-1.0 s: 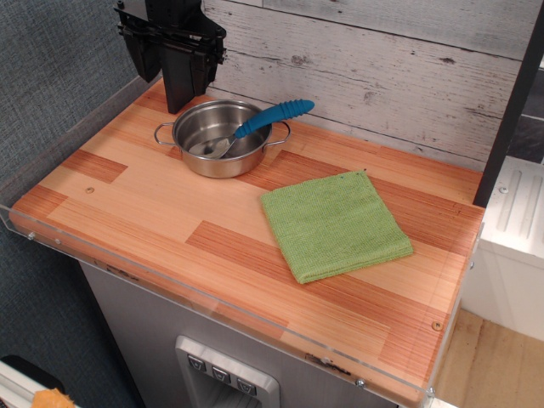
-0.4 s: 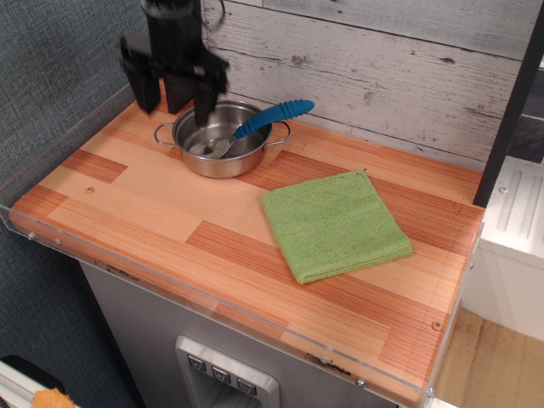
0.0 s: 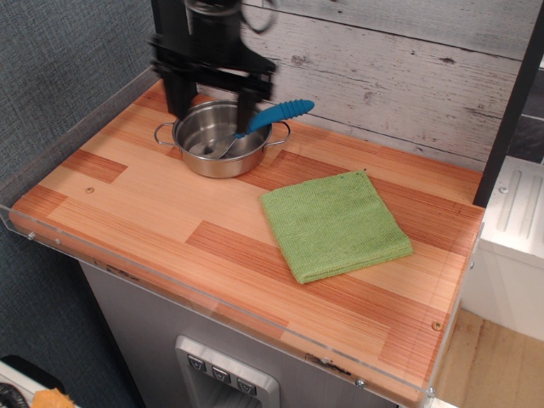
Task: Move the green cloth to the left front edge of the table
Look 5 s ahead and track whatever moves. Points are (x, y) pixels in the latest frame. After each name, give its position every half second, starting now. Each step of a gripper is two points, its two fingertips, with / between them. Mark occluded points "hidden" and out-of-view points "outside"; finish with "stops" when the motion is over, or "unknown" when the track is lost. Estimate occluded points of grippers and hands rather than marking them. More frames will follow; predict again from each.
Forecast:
green cloth: (335, 225) (335, 225) (335, 225) (324, 226) (305, 227) (286, 228) (230, 232) (168, 232) (118, 209) (97, 202) (97, 202)
black robot gripper: (181, 119)/(242, 133) (237, 165)/(278, 173) (294, 212)/(315, 213) (301, 233)/(313, 232) (274, 237)/(286, 237) (248, 241)/(259, 243) (190, 240)/(198, 243) (128, 233)/(134, 237) (81, 210)/(86, 213) (58, 199)/(64, 203) (51, 179)/(59, 187)

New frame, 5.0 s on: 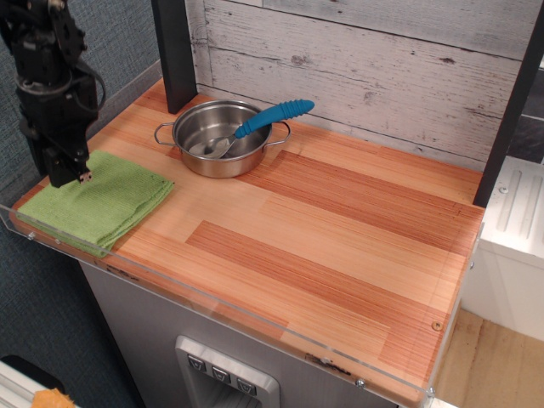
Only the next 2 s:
black robot gripper: (51, 179)/(59, 187) (40, 135)/(70, 168) (94, 122)/(135, 161) (193, 166)/(242, 211) (252, 192)/(307, 241)

